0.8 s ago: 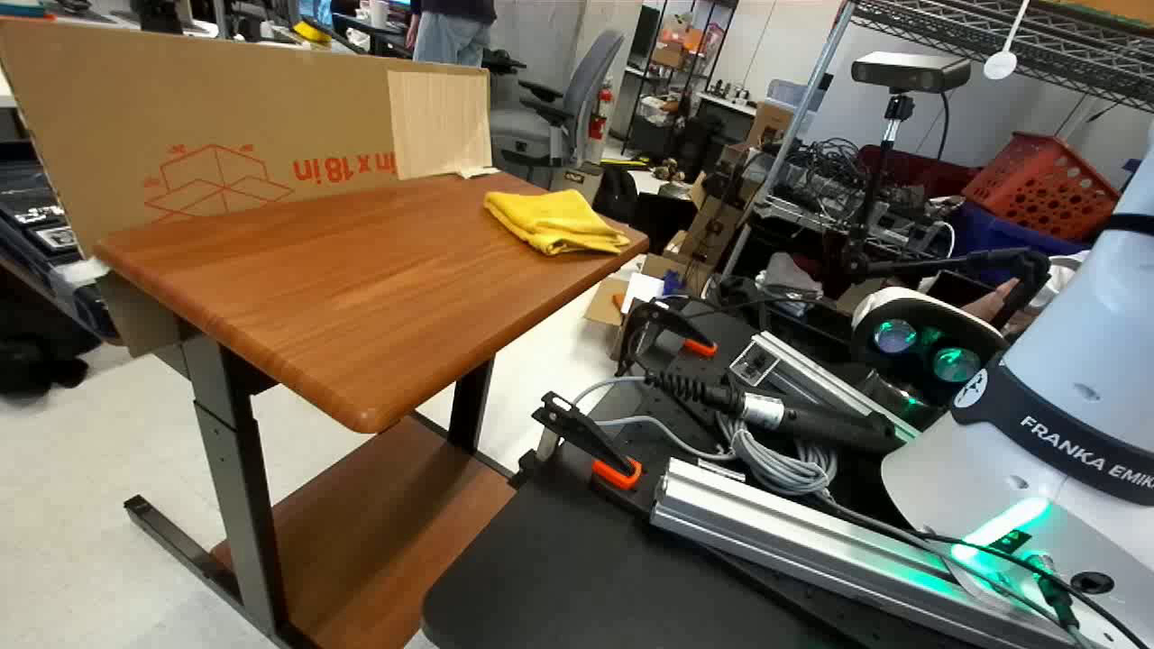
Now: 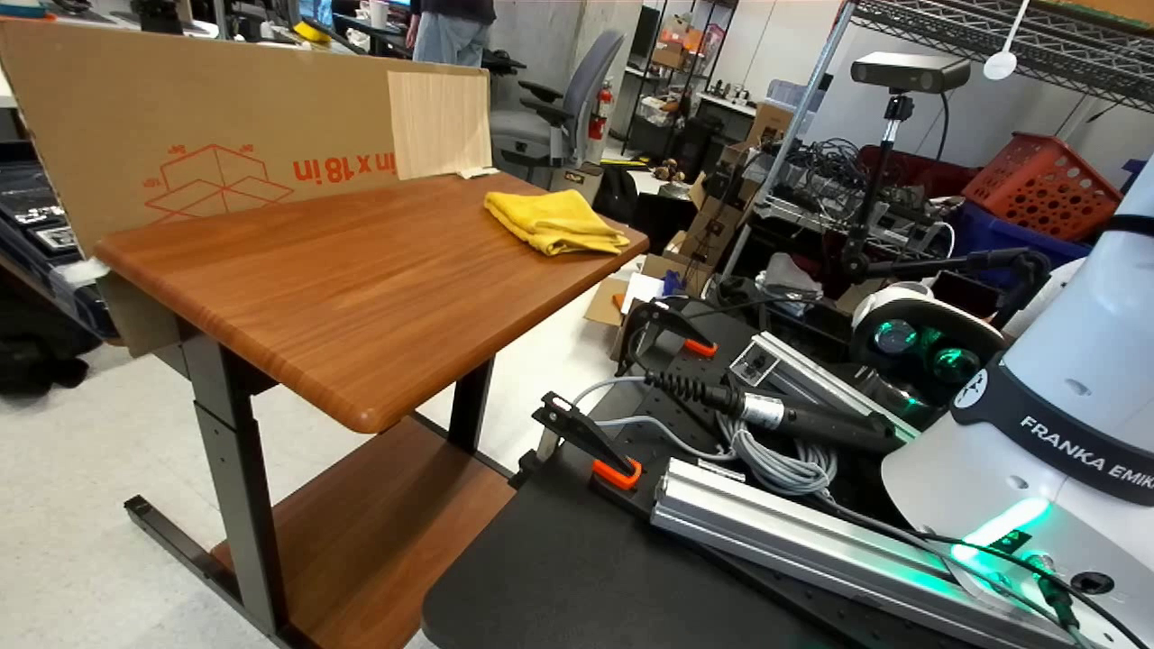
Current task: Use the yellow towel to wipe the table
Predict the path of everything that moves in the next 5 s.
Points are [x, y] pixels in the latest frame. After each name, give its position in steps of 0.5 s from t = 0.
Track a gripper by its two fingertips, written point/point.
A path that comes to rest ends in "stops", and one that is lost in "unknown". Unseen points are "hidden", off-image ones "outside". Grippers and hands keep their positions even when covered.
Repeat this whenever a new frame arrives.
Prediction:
yellow towel: [555, 222] [555, 222] [555, 222] [555, 222] [555, 222] [548, 221] [532, 219] [516, 217] [494, 202] [533, 193] [552, 218]
white VR controller: [907, 297] hidden [965, 254] hidden hidden hidden hidden hidden [847, 324] hidden hidden
gripper: outside [694, 5]/outside [679, 27]/outside [644, 116]/[586, 85] [624, 198]/[573, 178] [612, 220]/[563, 202] [594, 237]/[547, 219] [570, 249]/[524, 230] [535, 232]/[494, 206] [566, 220]/[534, 197] [593, 247]/[547, 229]

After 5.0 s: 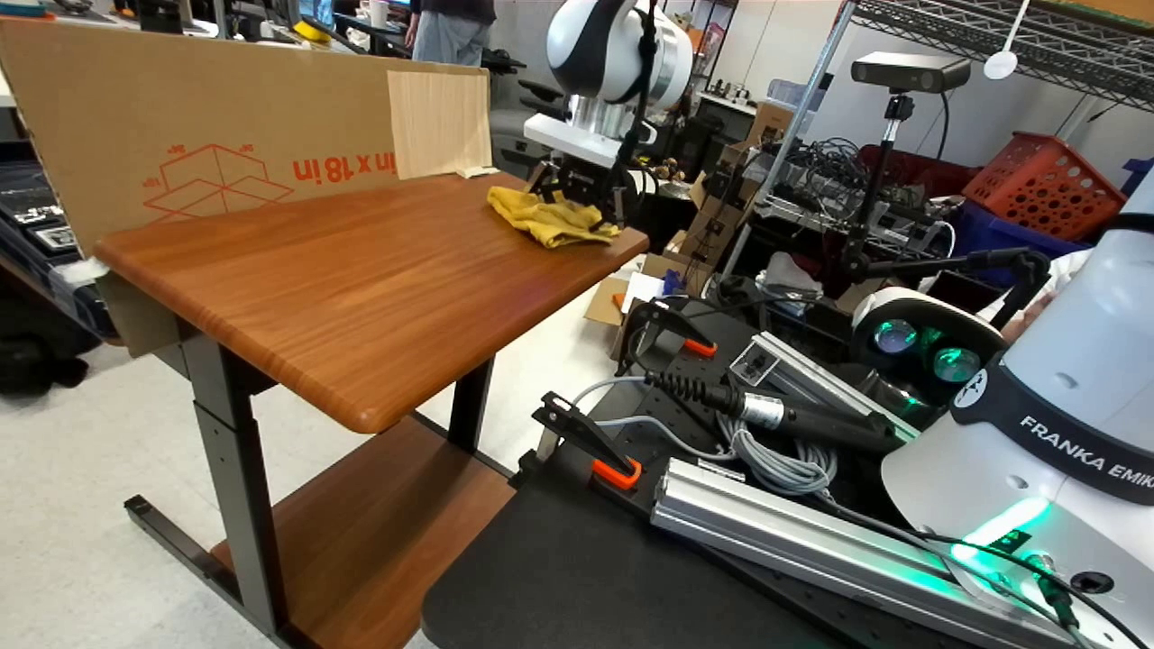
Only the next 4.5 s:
yellow towel: [552, 218] [548, 232] [545, 245] [463, 242] [381, 238] [351, 236] [426, 237] [501, 238] [553, 233] [566, 224]
white VR controller: hidden hidden [849, 323] hidden hidden hidden hidden hidden [942, 266] [965, 198]
gripper: [593, 247]/[547, 229] [600, 278]/[541, 265] [595, 270]/[541, 254] [512, 250]/[466, 227] [427, 255]/[381, 229] [384, 282]/[327, 256] [442, 298]/[373, 281] [539, 282]/[479, 269] [611, 260]/[566, 245] [613, 201]/[569, 178]

